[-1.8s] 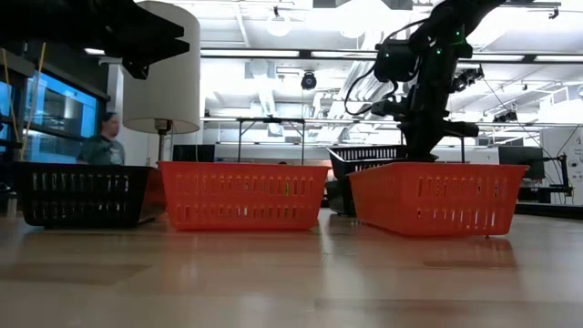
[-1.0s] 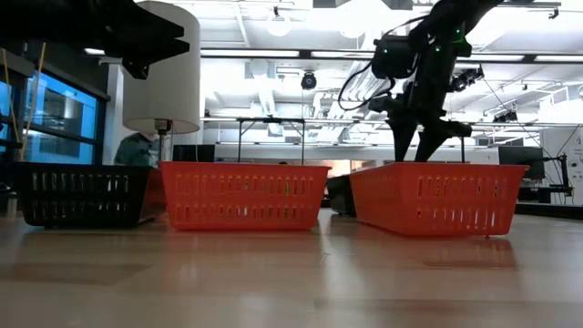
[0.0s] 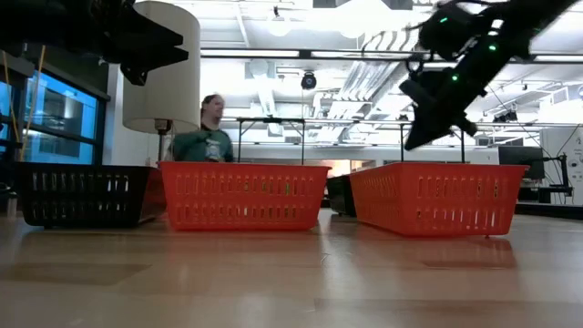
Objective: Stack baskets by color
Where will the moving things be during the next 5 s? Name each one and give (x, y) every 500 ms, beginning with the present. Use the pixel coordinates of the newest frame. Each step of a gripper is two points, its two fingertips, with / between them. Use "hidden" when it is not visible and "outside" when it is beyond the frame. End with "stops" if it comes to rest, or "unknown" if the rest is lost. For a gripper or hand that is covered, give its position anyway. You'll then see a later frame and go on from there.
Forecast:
robot's left gripper: (188, 54)/(183, 42) (188, 54)/(183, 42) (188, 51)/(183, 40) (188, 42)/(182, 30) (188, 33)/(181, 20) (188, 33)/(181, 21) (188, 33)/(181, 20) (175, 10)/outside (123, 29)/outside (116, 155)/(79, 156) (100, 195)/(66, 205)
robot's right gripper: (405, 148)/(406, 149) (402, 168)/(402, 168) (377, 126)/(377, 126) (357, 41)/(357, 41) (348, 45)/(348, 45) (348, 51)/(348, 51) stops

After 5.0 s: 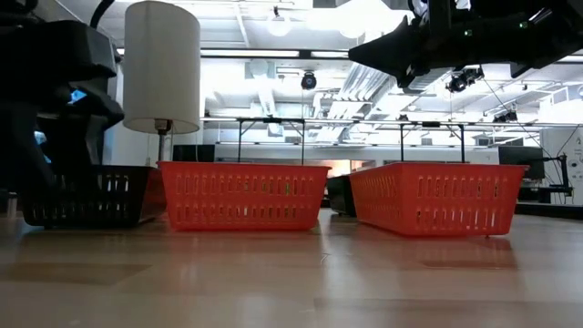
black plastic basket: (87, 195) (80, 168) (183, 122) (287, 76) (350, 103) (376, 135) (383, 149) (381, 157) (379, 169) (379, 190) (379, 190)
robot's left gripper: (100, 195)/(66, 205) (49, 164)/(48, 164) (147, 43)/(147, 43) (242, 78)/(242, 78) (298, 135)/(298, 135) (342, 142)/(342, 142) (335, 164)/(335, 165) (326, 169)/(326, 169) (332, 166)/(328, 169) (343, 149)/(325, 161) (345, 113)/(331, 124)
robot's right gripper: (349, 55)/(349, 55) (350, 39)/(350, 39) outside outside outside outside outside outside outside outside outside

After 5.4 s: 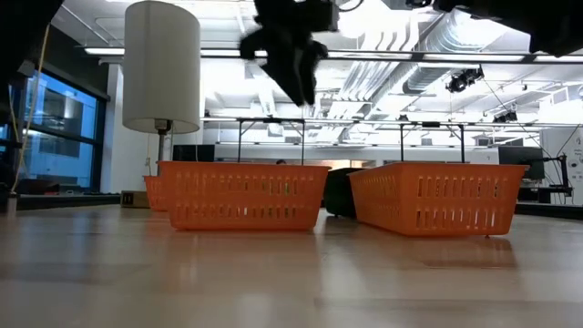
robot's left gripper: (311, 103)/(300, 105) (277, 15)/(272, 6) outside outside outside outside (190, 10)/(185, 3) (192, 118)/(193, 118) (187, 167)/(185, 177) (180, 181)/(176, 193) (182, 188)/(179, 194)

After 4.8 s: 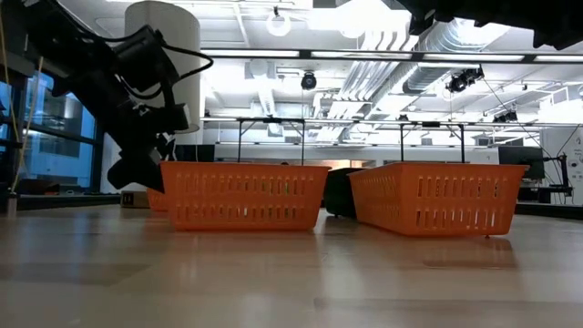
orange plastic basket: (189, 193) (178, 183) (205, 77) (229, 37) (237, 86) (229, 120) (221, 153) (223, 165) (225, 177) (227, 187) (227, 187)
orange plastic basket: (243, 196) (243, 196) (243, 196) (243, 196) (241, 196) (235, 196) (229, 196) stops
robot's left gripper: (184, 185)/(180, 196) (174, 179)/(174, 179) (189, 38)/(189, 38) (227, 6)/(227, 6) (244, 90)/(244, 90) (230, 124)/(230, 124) (219, 141)/(219, 141) (229, 141)/(228, 143) (235, 83)/(231, 88) (194, 19)/(194, 19) (228, 18)/(223, 6)

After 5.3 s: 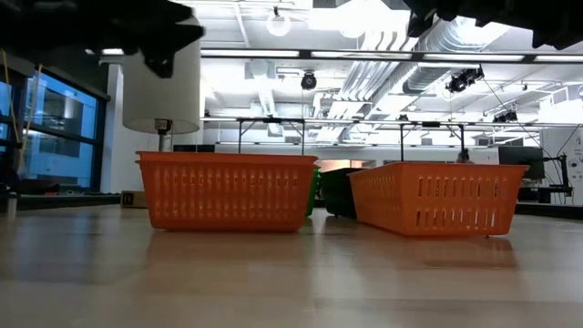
orange plastic basket: (435, 198) (435, 198) (435, 198) (435, 198) (435, 198) (437, 192) (434, 192) (424, 197) (420, 198) (421, 198) (435, 199)
robot's left gripper: (204, 29)/(195, 14) (175, 6)/outside (175, 5)/outside outside outside outside outside stops
robot's right gripper: outside outside outside outside outside/(348, 19) (429, 148)/(442, 154) (435, 183)/(450, 185) (430, 162)/(446, 168) (424, 165)/(442, 171) (424, 203)/(443, 205) (427, 203)/(442, 204)

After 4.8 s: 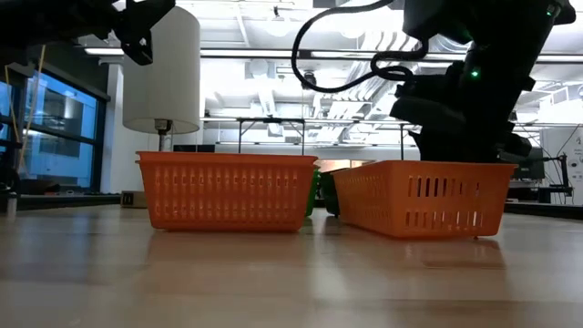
orange plastic basket: (227, 187) (227, 187) (227, 187) (227, 187) (243, 187) (262, 187) (280, 187) (291, 187) stops
orange plastic basket: (227, 196) (227, 196) (227, 196) (227, 196) (243, 196) (262, 197) (280, 198) (291, 198) stops
orange plastic basket: (423, 199) (455, 199) (366, 141) (277, 83) (270, 88) (282, 108) (293, 128) (296, 145) (297, 152) stops
robot's right gripper: (422, 204)/(441, 205) (450, 199)/(450, 199) (399, 99)/(399, 99) (285, 62)/(285, 62) (233, 99)/(233, 99) (252, 112)/(252, 112) (265, 124)/(265, 124) (270, 117)/(263, 122) (319, 102)/(309, 113) (336, 58)/(327, 72) (395, 89)/(384, 106)

